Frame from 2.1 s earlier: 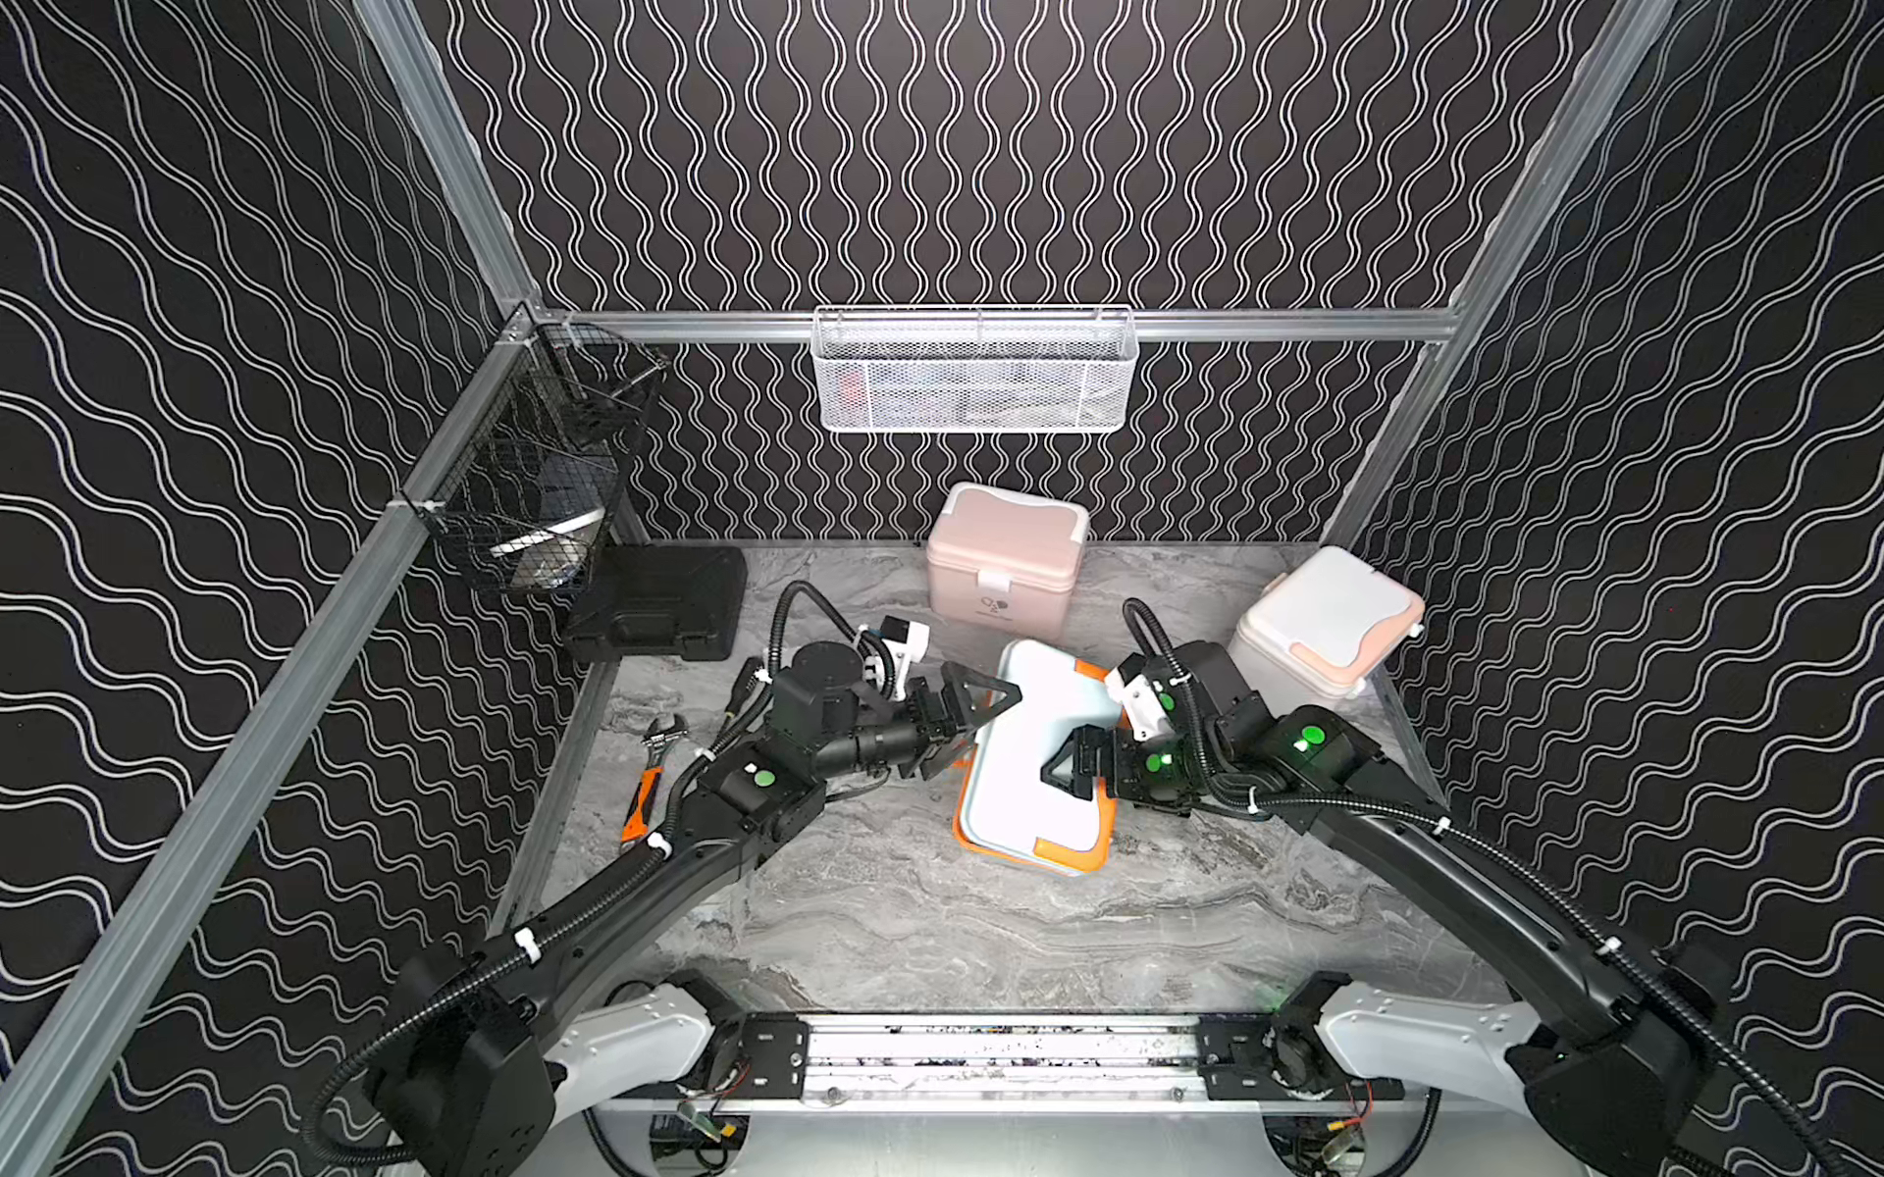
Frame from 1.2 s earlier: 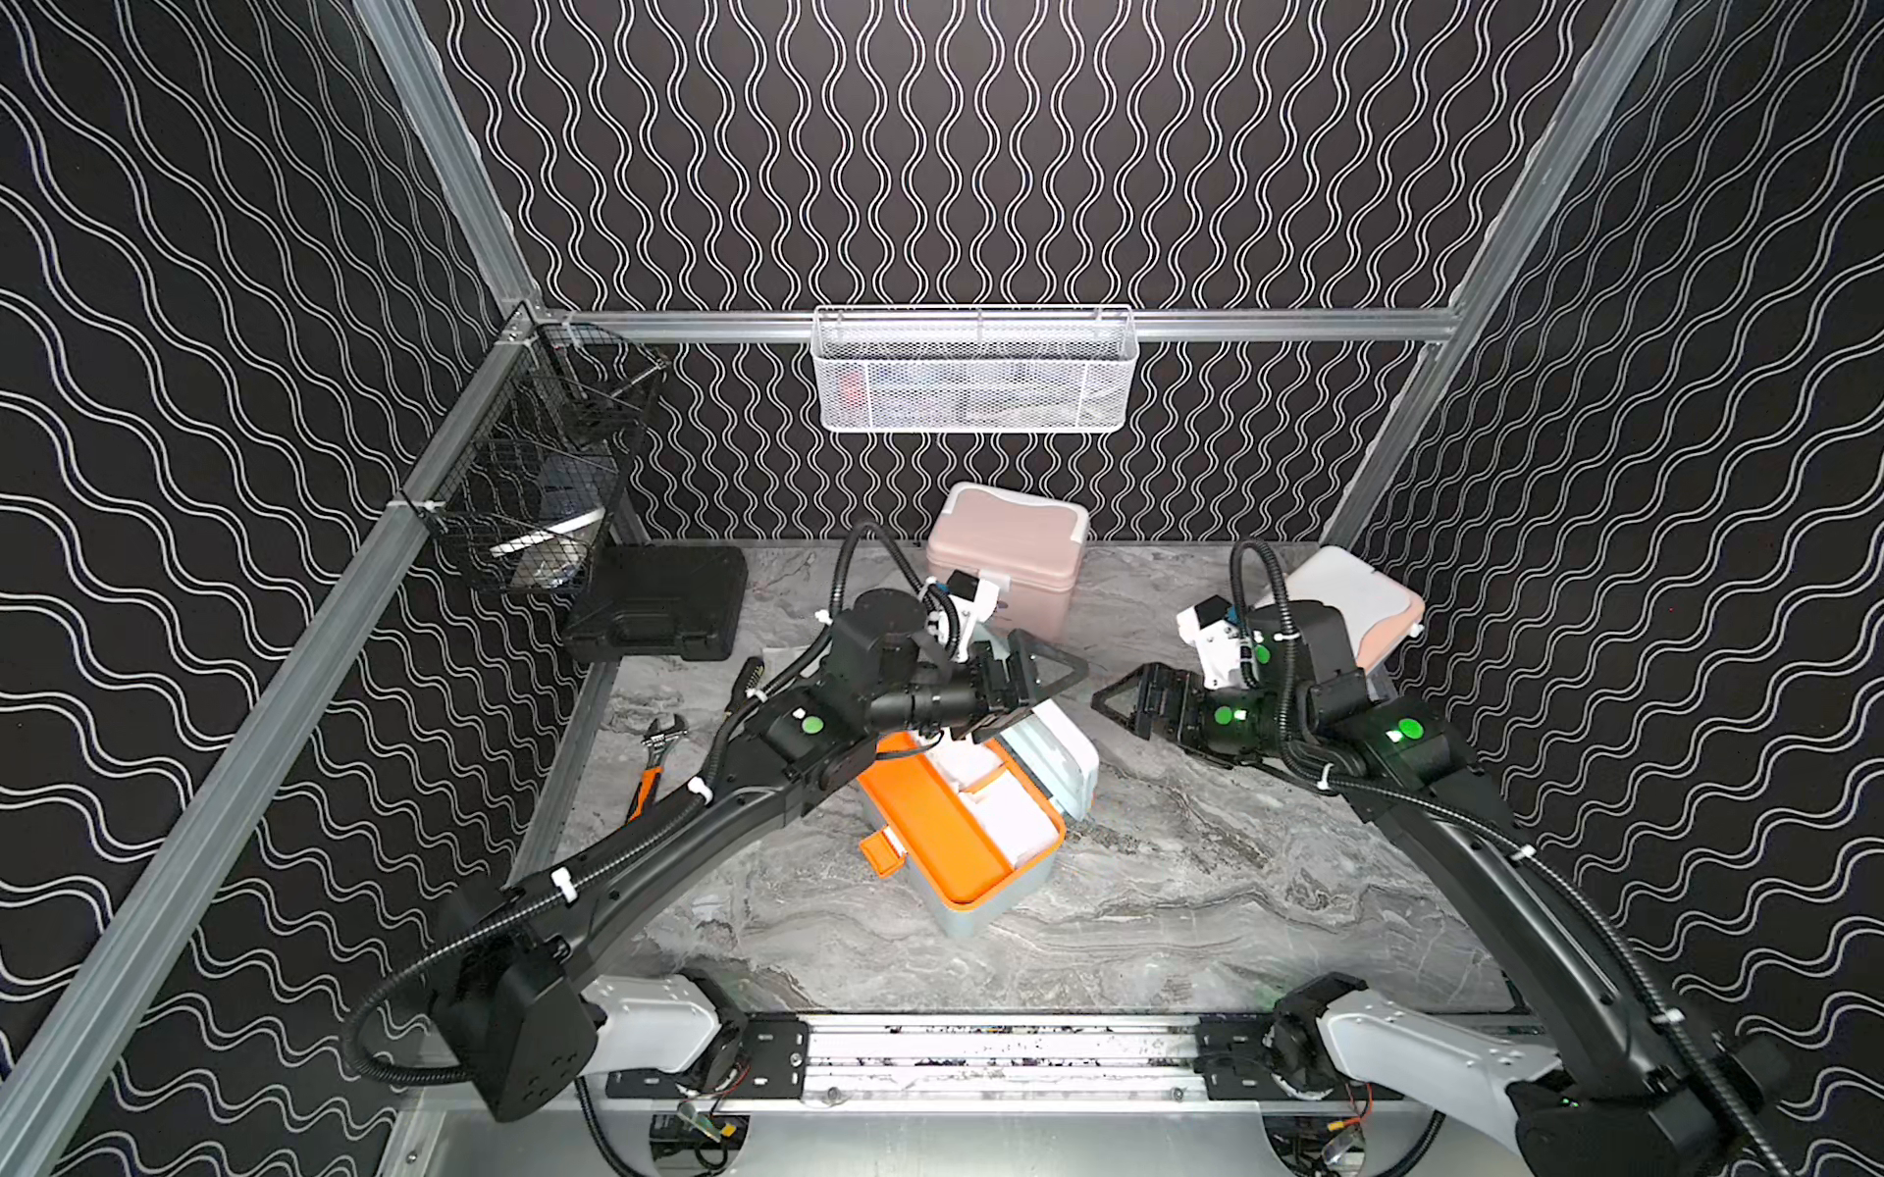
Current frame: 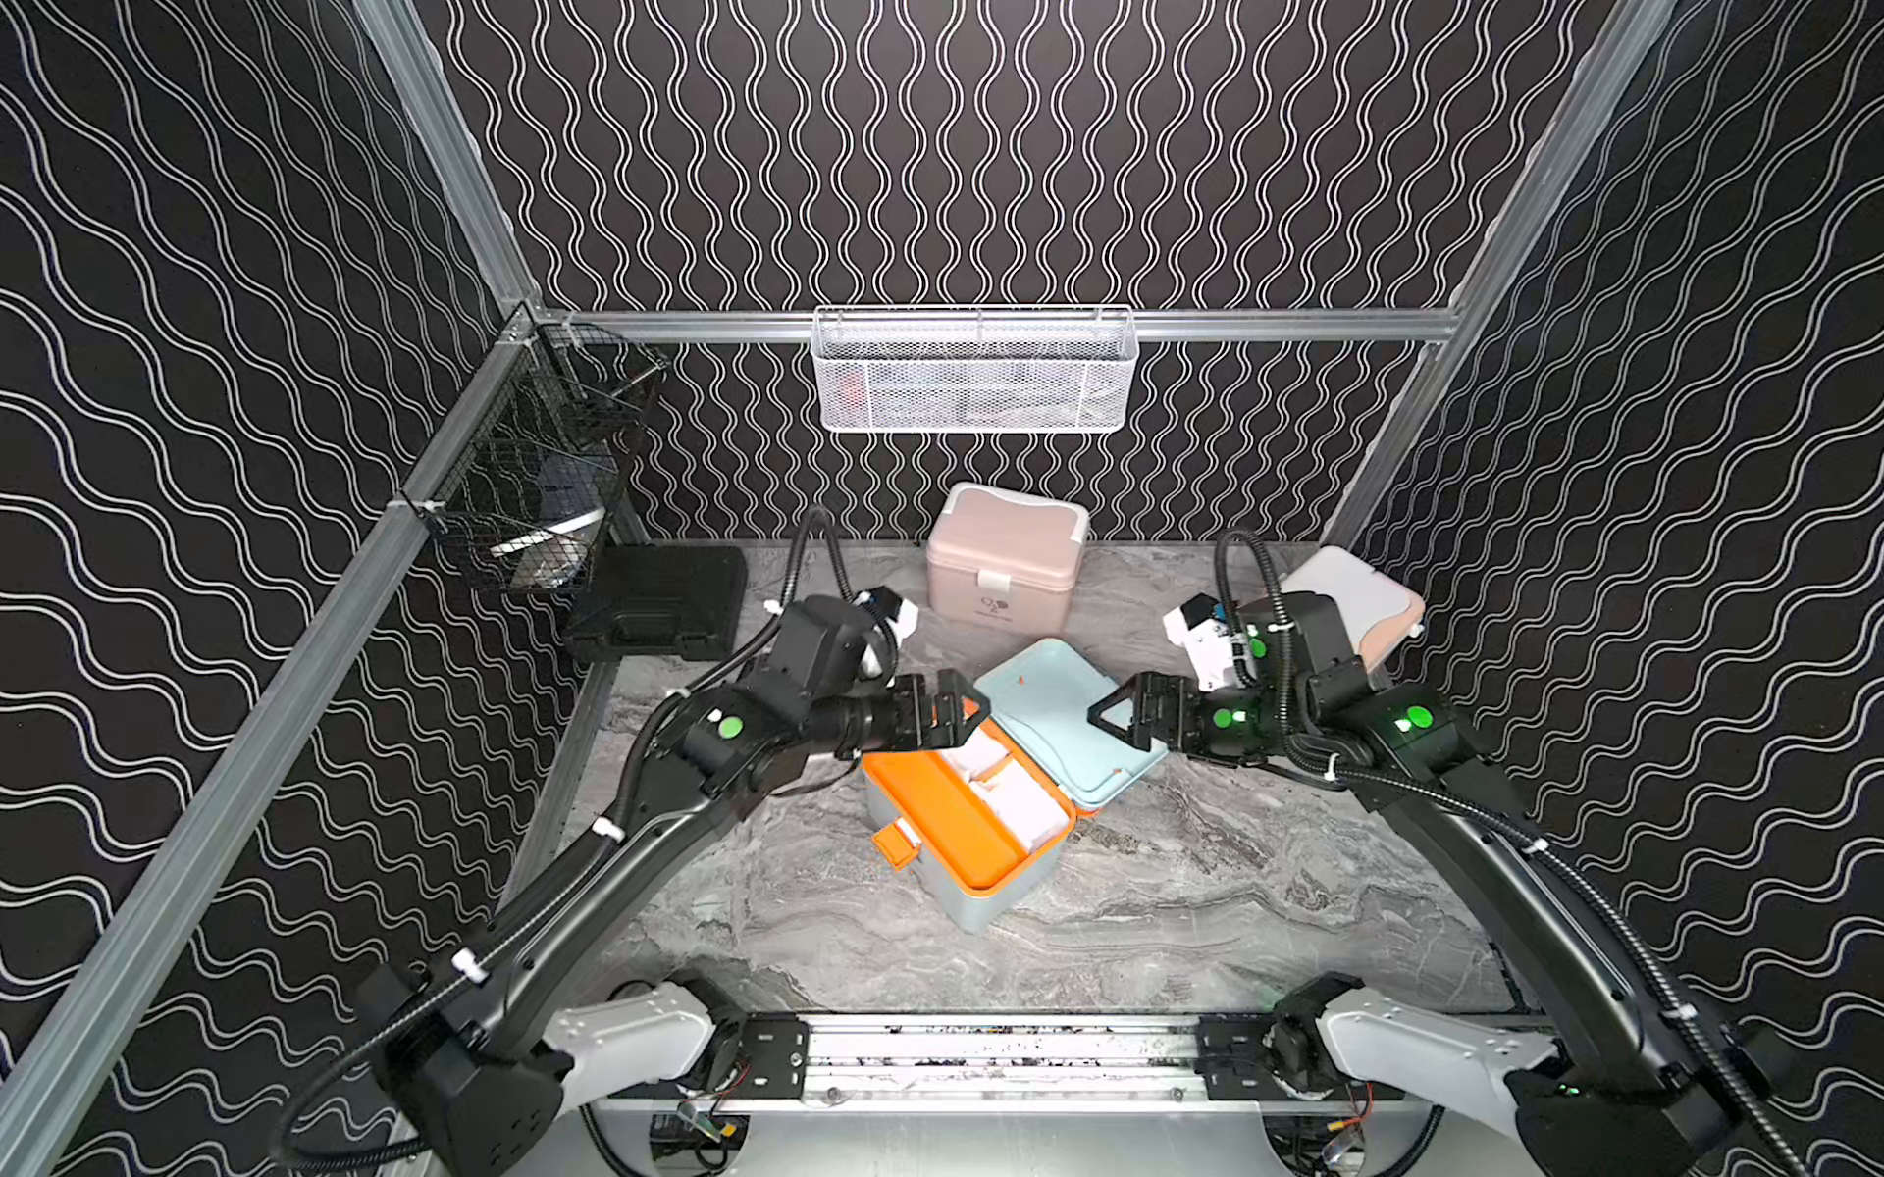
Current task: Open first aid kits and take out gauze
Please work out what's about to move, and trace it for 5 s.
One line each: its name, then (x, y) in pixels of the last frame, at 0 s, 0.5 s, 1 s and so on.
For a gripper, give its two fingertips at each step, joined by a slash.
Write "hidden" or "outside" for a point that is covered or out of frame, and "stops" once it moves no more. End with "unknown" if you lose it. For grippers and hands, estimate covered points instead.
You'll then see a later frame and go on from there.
light blue first aid kit with orange trim: (1010, 780) (1013, 780) (1018, 780) (1054, 809) stops
white gauze packet: (969, 747) (966, 742) (971, 739) (1010, 756) (1013, 756) (1015, 756) (1016, 756) (1016, 759) (1022, 749) (993, 727) (935, 690)
robot's left gripper: (919, 713)/(989, 706) (856, 780)/(927, 767) (882, 782)/(944, 762) (917, 782)/(973, 761) (891, 754)/(963, 747) (957, 746)/(1011, 757) (973, 748)/(999, 754) (978, 747)/(981, 748) (982, 726)/(986, 726) (980, 714)/(983, 714) (896, 684)/(899, 684)
robot's right gripper: (1090, 716)/(1149, 730) (1018, 744)/(1081, 750) (1000, 766)/(1058, 772) (1017, 819)/(1074, 826) (1049, 786)/(1119, 793) (1084, 755)/(1148, 771) (1078, 767)/(1145, 784) (1073, 770)/(1140, 786) (1073, 762)/(1139, 777) (1070, 753)/(1135, 767) (1039, 743)/(1099, 753)

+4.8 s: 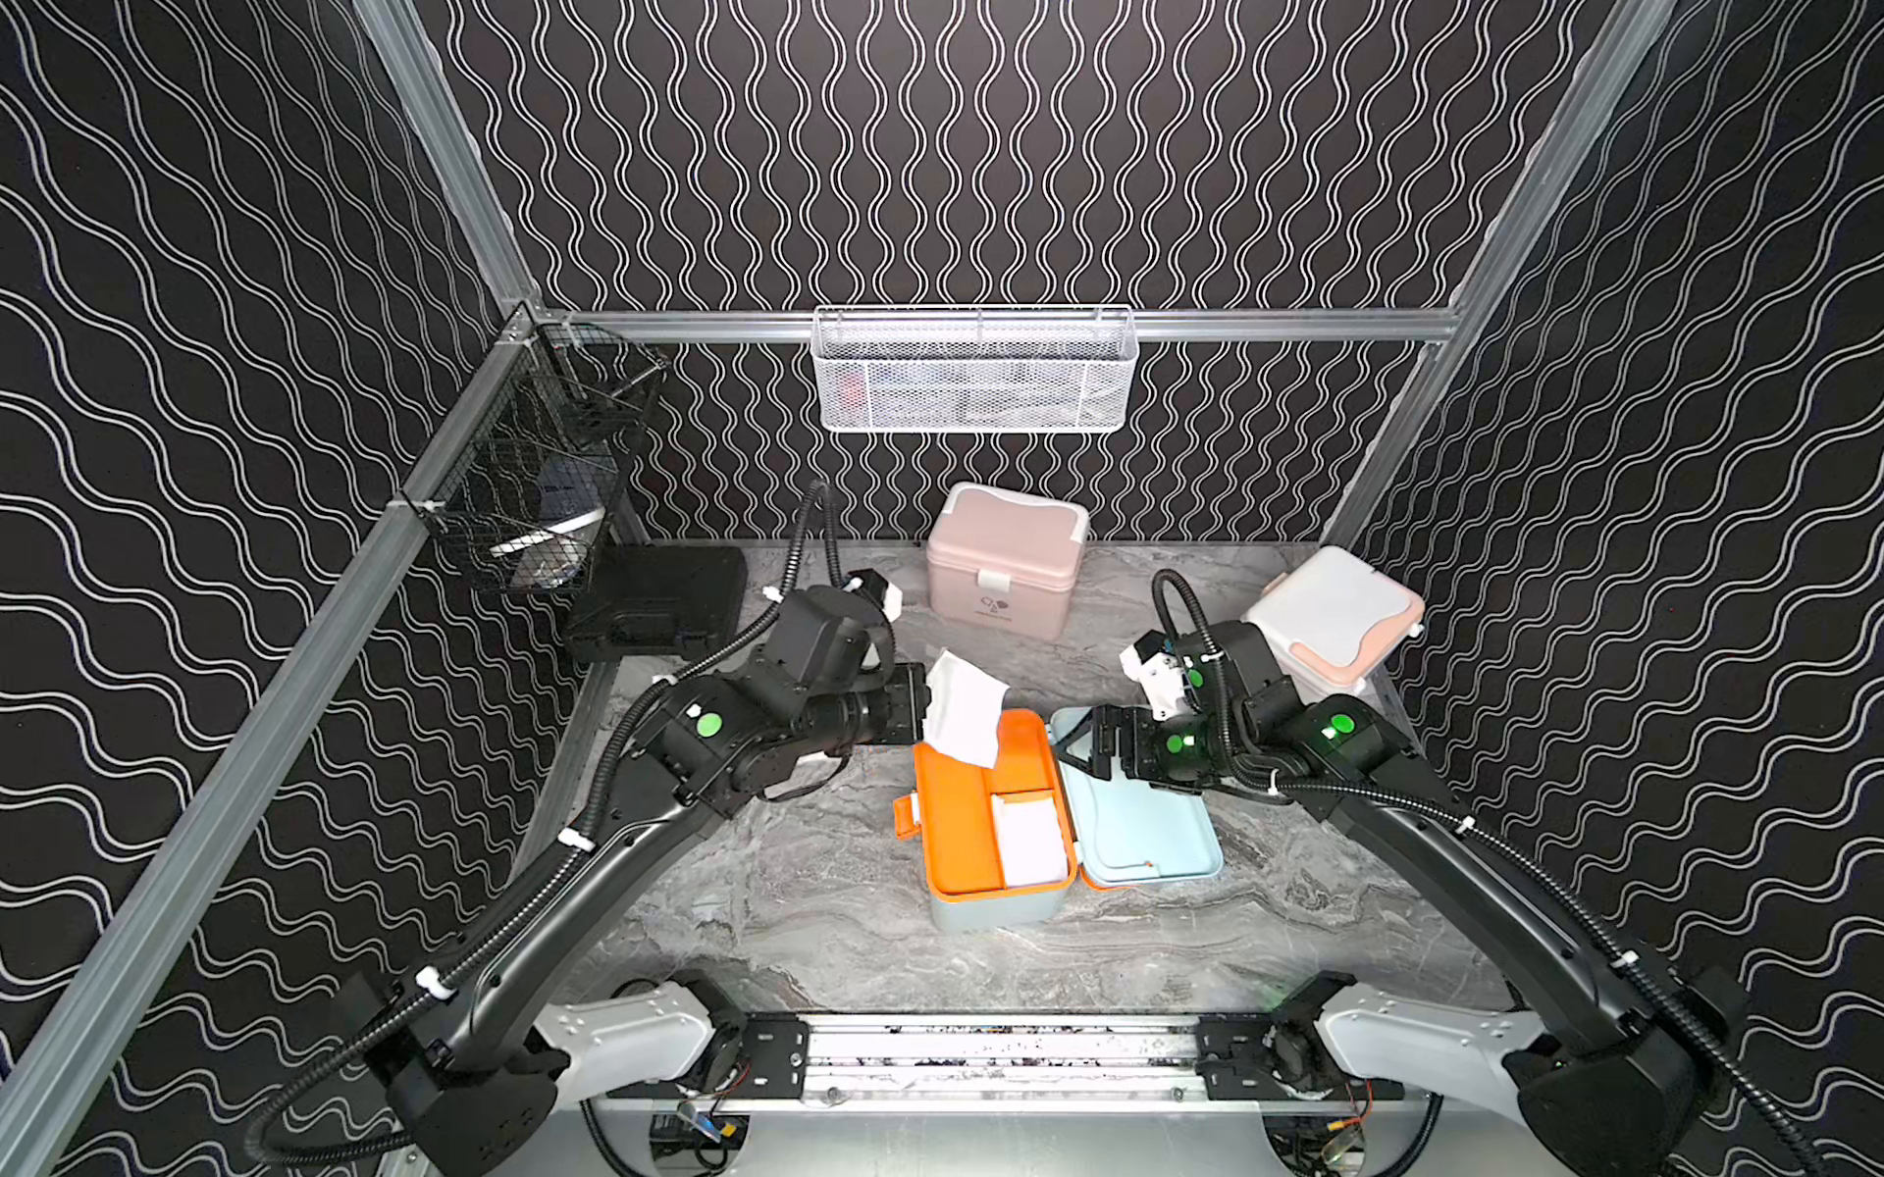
white gauze packet: (963, 709) (895, 662) (885, 634) (879, 645) (882, 653) (879, 655) (871, 656) hidden hidden (871, 656) (871, 656)
robot's left gripper: (926, 694)/(929, 694) (862, 650)/(865, 649) (858, 618)/(861, 617) (848, 635)/(850, 634) (843, 654)/(845, 653) (843, 650)/(845, 649) (824, 628)/(867, 609) (897, 672)/(978, 672) (961, 771)/(1041, 797) (983, 819)/(1024, 833) (999, 834)/(1015, 839)
robot's right gripper: (1057, 751)/(1119, 764) (1028, 748)/(1089, 757) (1028, 752)/(1089, 759) (1032, 756)/(1095, 761) (1031, 761)/(1094, 766) (1035, 766)/(1098, 771) (1051, 762)/(1112, 767) (1141, 757)/(1204, 757) (1164, 763)/(1235, 772) (1105, 798)/(1176, 807) (1100, 802)/(1170, 809)

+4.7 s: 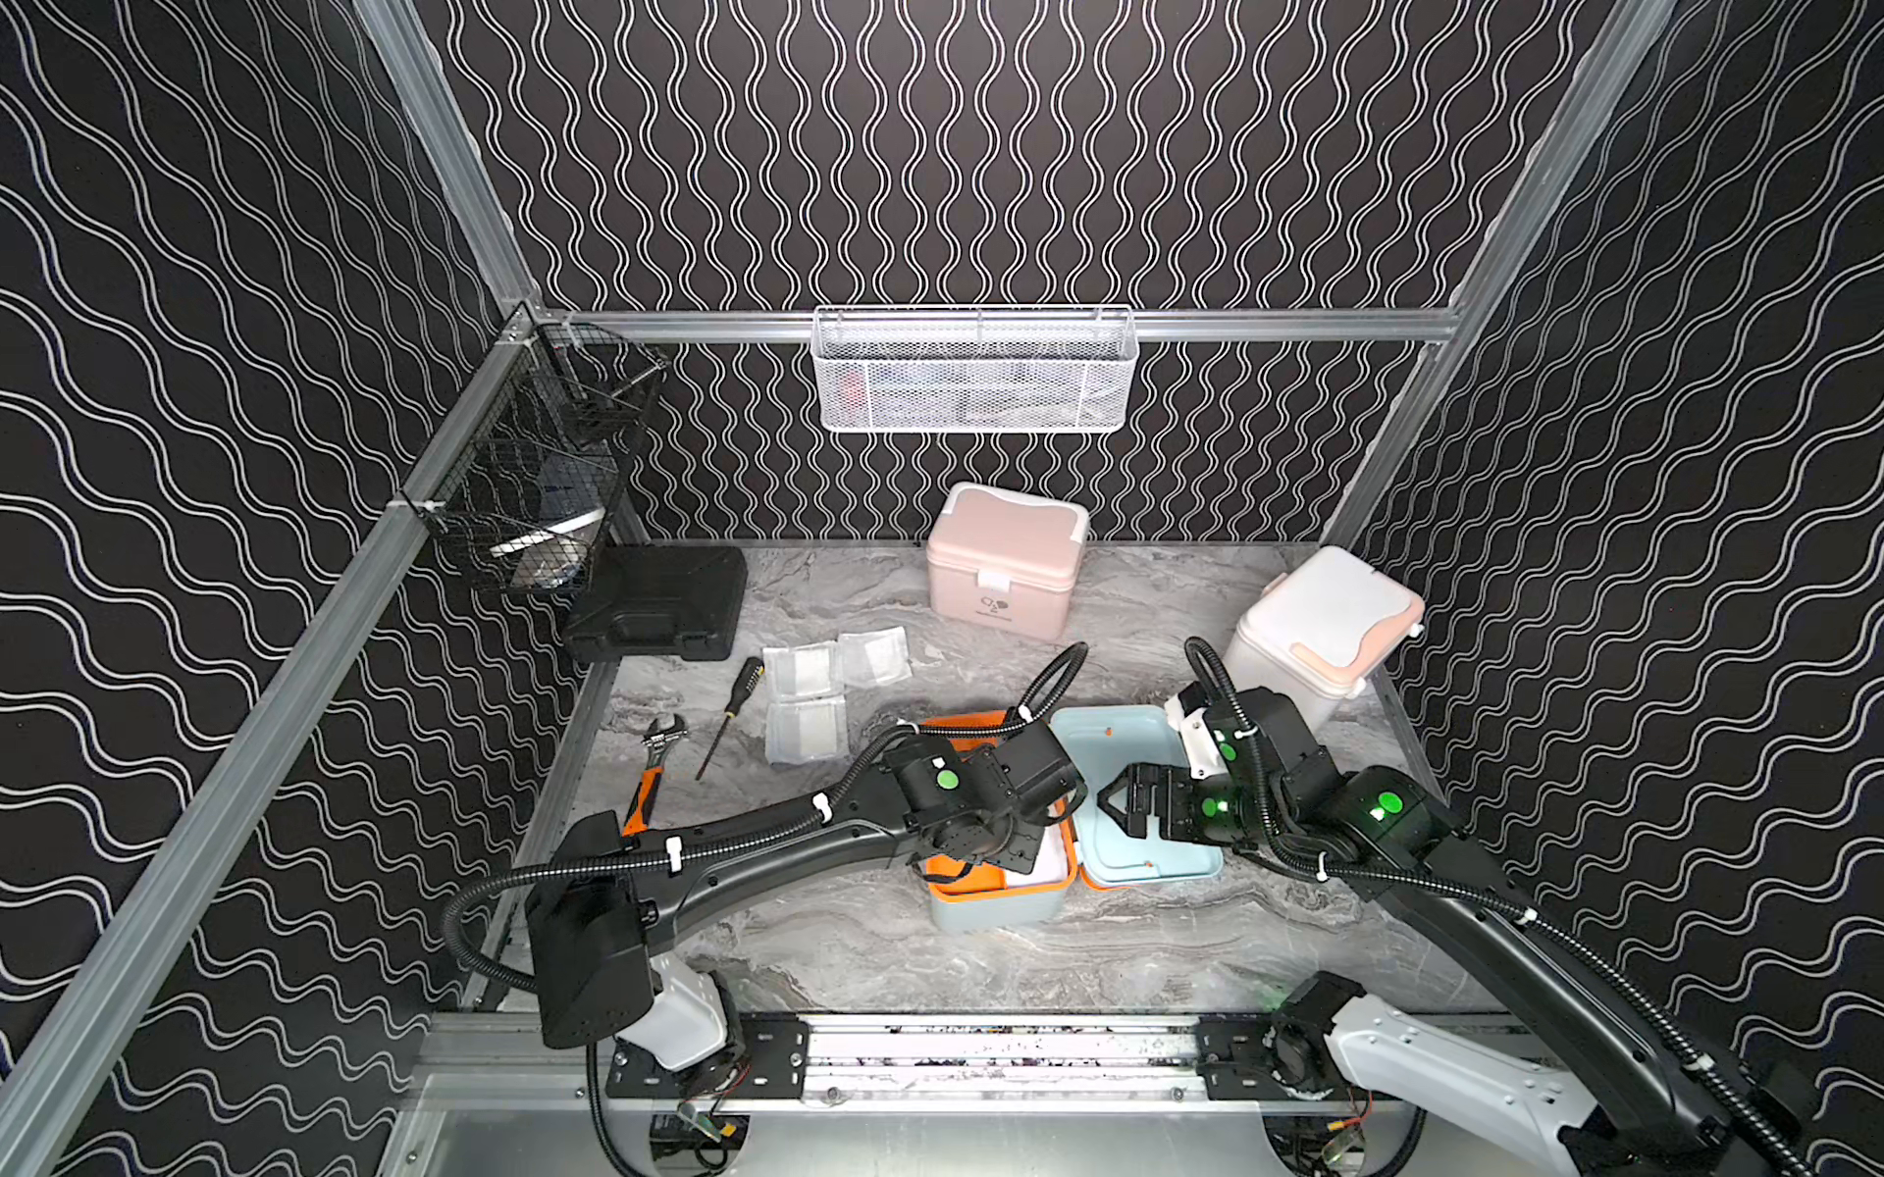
white gauze packet: (1030, 842) (1030, 842) (1034, 829) (1017, 772) (943, 711) (897, 687) (887, 706) stops
robot's left gripper: (995, 827)/(1021, 836) (997, 834)/(1012, 839) (1017, 818)/(1021, 819) (992, 746)/(995, 747) (907, 655)/(910, 655) (869, 671)/(871, 670) (863, 697)/(865, 696) (851, 706)/(853, 704) (843, 705)/(863, 695) (811, 666)/(862, 642) (797, 707)/(859, 686)
robot's right gripper: (1101, 799)/(1171, 808) (1100, 803)/(1169, 810) (1097, 794)/(1166, 800) (1087, 776)/(1150, 779) (1050, 759)/(1109, 759) (1021, 778)/(1083, 774) (1028, 797)/(1092, 794) (1029, 800)/(1093, 797) (1028, 800)/(1092, 797) (1037, 785)/(1097, 779) (1031, 772)/(1088, 764)

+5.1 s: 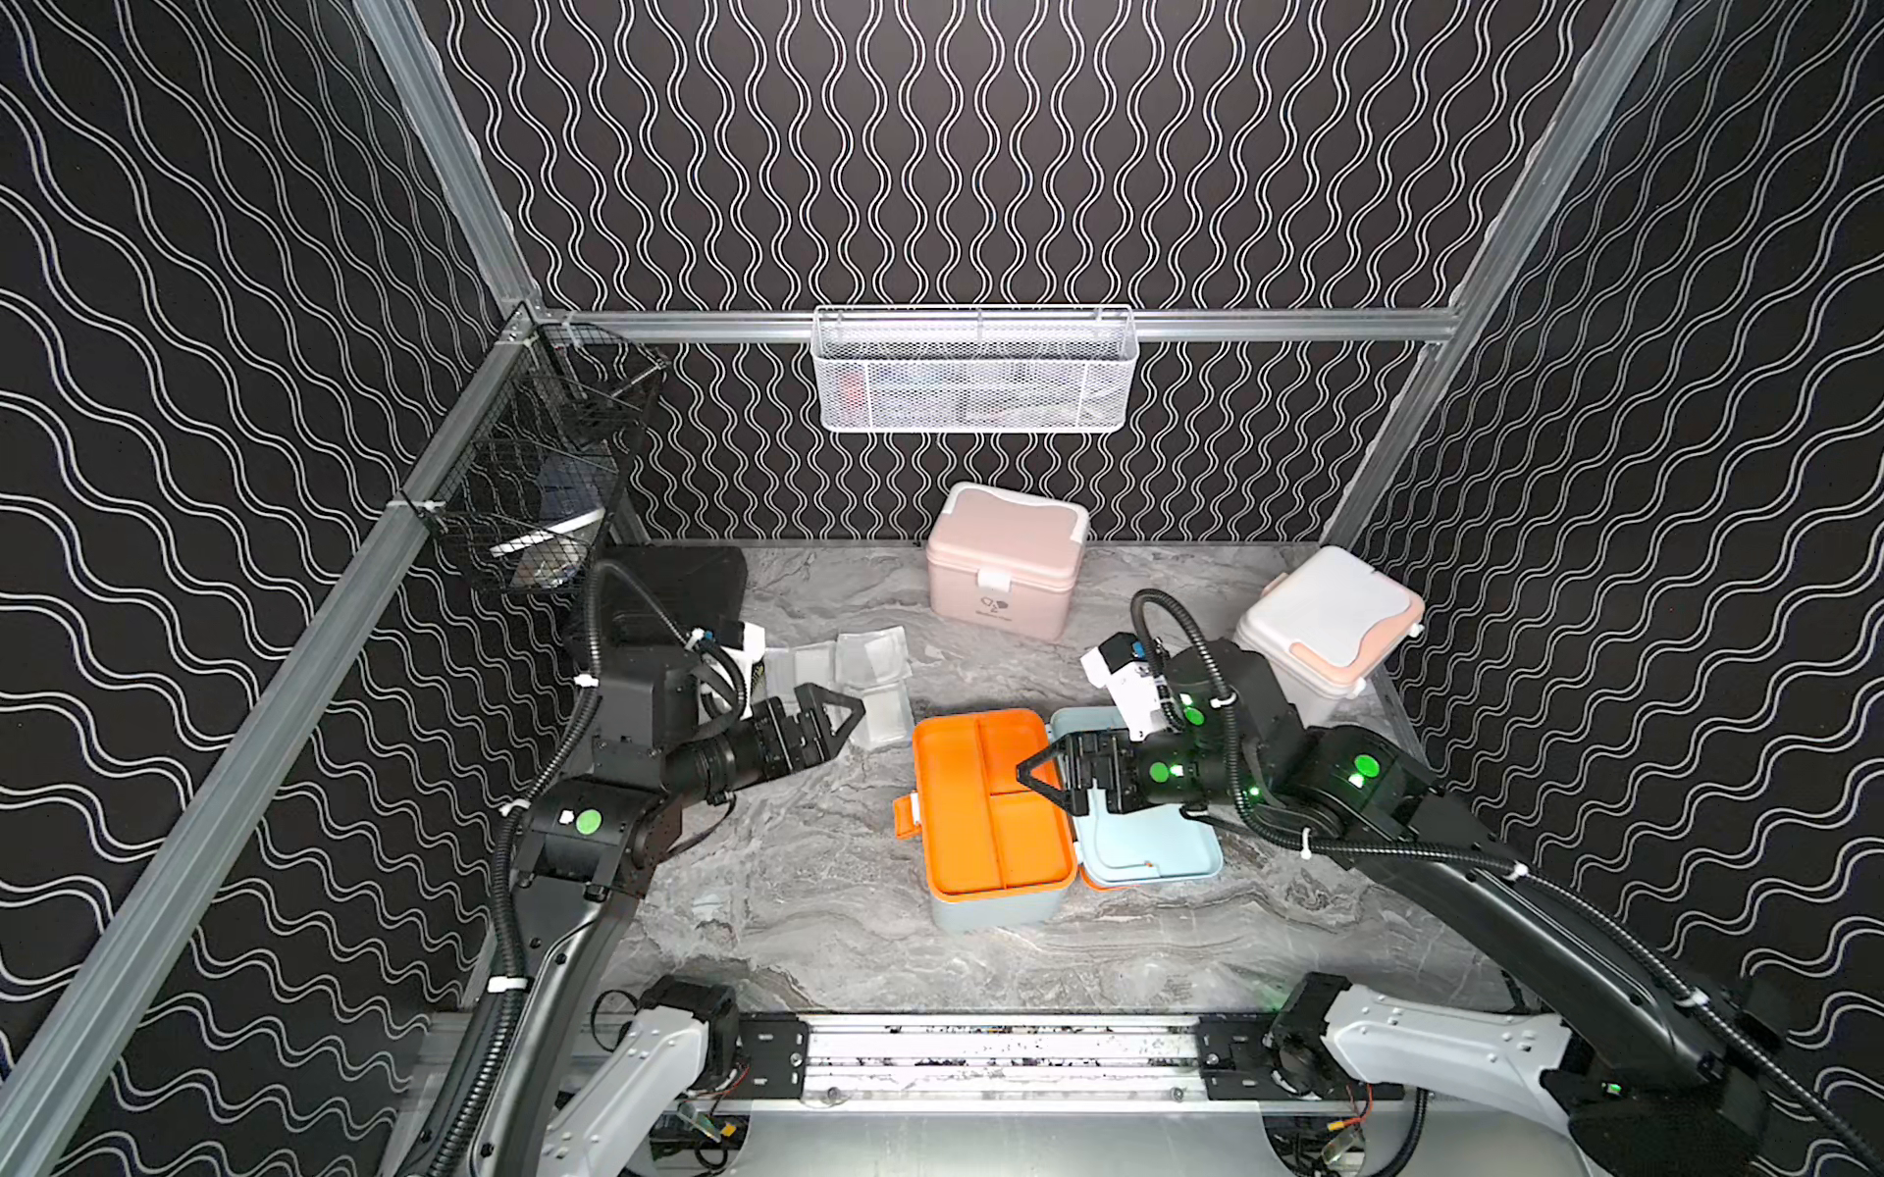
orange compartment tray: (992, 803) (992, 803) (992, 803) (994, 804) (998, 806) (998, 800) (1010, 780) (1018, 782) (1113, 765) (1235, 743) (1153, 744)
robot's left gripper: (803, 730)/(863, 708) (830, 807)/(876, 776) (844, 820)/(887, 792) (868, 839)/(918, 817) (903, 852)/(961, 843) (902, 844)/(962, 838) (888, 824)/(947, 818) (889, 806)/(951, 803) (883, 753)/(940, 772) (909, 722)/(965, 758) (900, 759)/(965, 772)
robot's right gripper: (1019, 772)/(1078, 765) (971, 768)/(1026, 761) (966, 772)/(995, 769) (974, 767)/(983, 767) (988, 767)/(990, 767) (992, 755)/(994, 755) (999, 732)/(1001, 732) (997, 739)/(998, 739) (1077, 696)/(1079, 696) (1304, 688)/(1305, 688) (1126, 669)/(1127, 669)

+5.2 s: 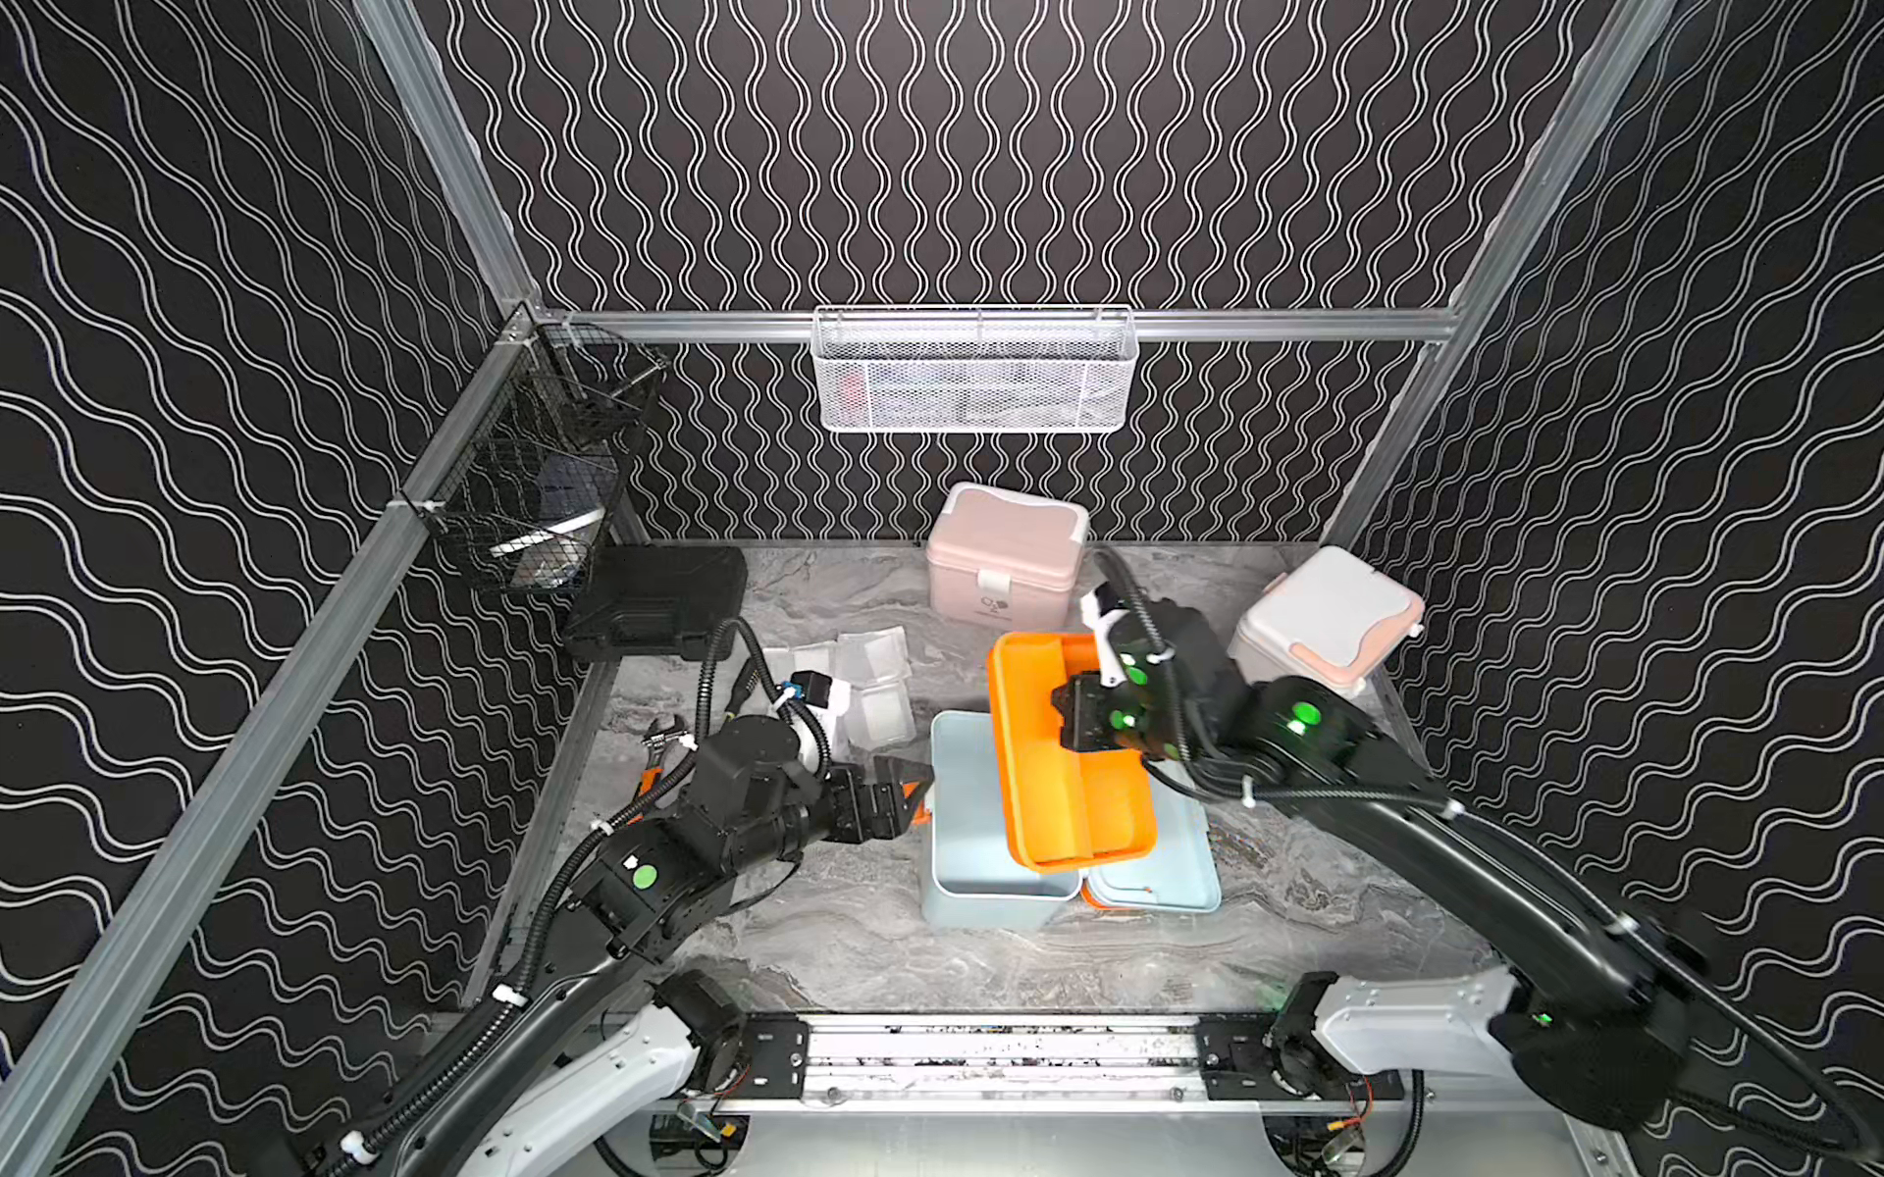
orange compartment tray: (1071, 750) (1027, 786) (1010, 800) stops
robot's left gripper: (865, 772)/(932, 772) (830, 787)/(888, 769) stops
robot's right gripper: (1057, 696)/(1058, 696) (1019, 742)/(1021, 743) (1004, 760)/(1005, 761) (987, 772)/(989, 772) (989, 770)/(990, 770) (986, 766)/(988, 766) (986, 765)/(988, 765) (983, 760)/(984, 760) (981, 754)/(983, 754) (982, 762)/(983, 762) (985, 747)/(987, 747)

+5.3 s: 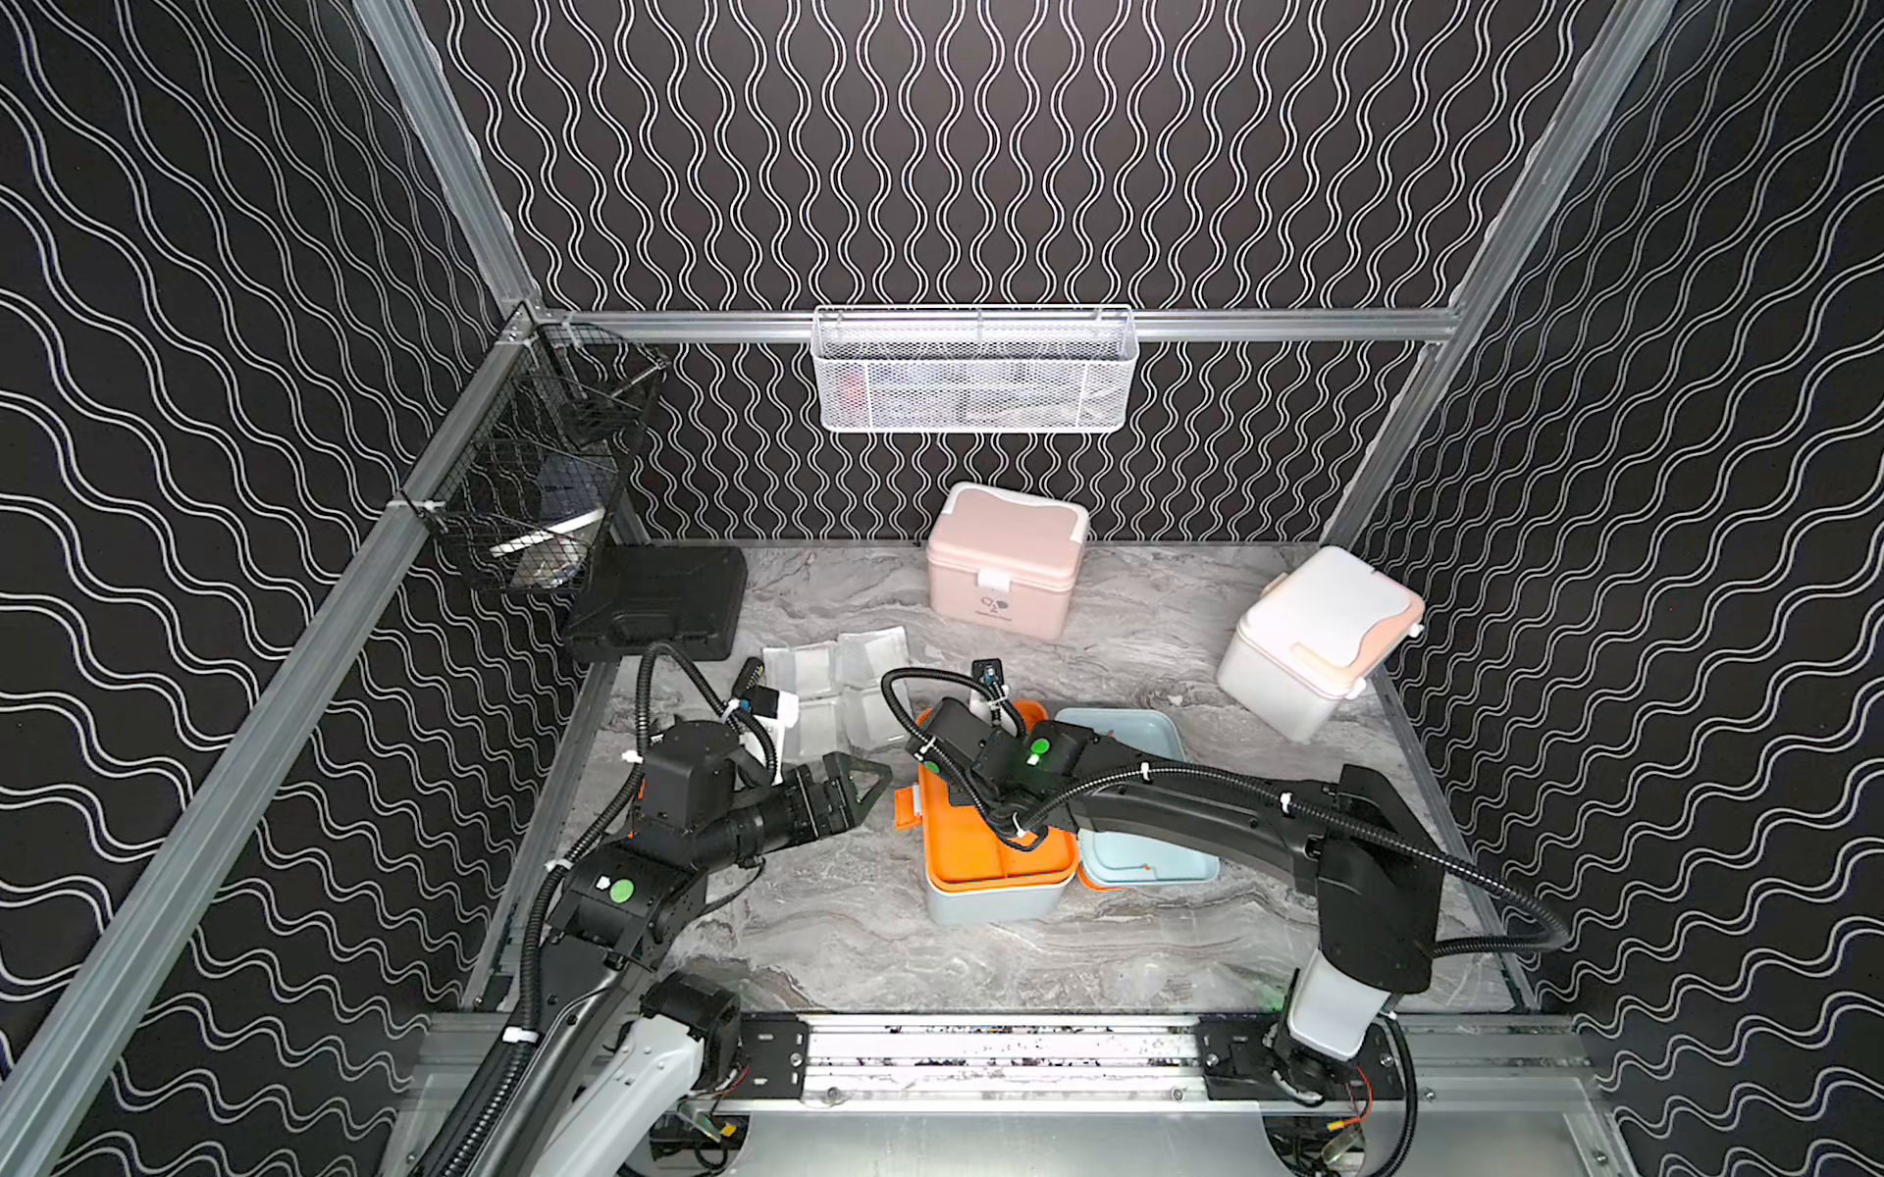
orange compartment tray: (995, 794) (989, 801) (989, 803) (989, 803) (989, 803) (989, 803) (994, 804) (1007, 805) (1024, 811) (1030, 818) hidden
robot's left gripper: (836, 791)/(890, 773) (836, 791)/(891, 773) (836, 792)/(891, 772) (833, 785)/(889, 764) (876, 785)/(940, 777) (937, 796)/(1014, 807) (956, 799)/(1032, 811) (988, 806)/(1058, 817) (1025, 812)/(1094, 824) (995, 813)/(1063, 826) (909, 799)/(980, 812)
robot's right gripper: (984, 753)/(986, 753) (980, 762)/(982, 762) (953, 777)/(991, 772) (964, 751)/(1042, 743) (1082, 716)/(1151, 734) (1167, 729)/(1224, 774) (1142, 753)/(1188, 802) (1150, 709)/(1191, 757) (1147, 659)/(1176, 707) (1080, 673)/(1116, 709) (1003, 726)/(1048, 747)

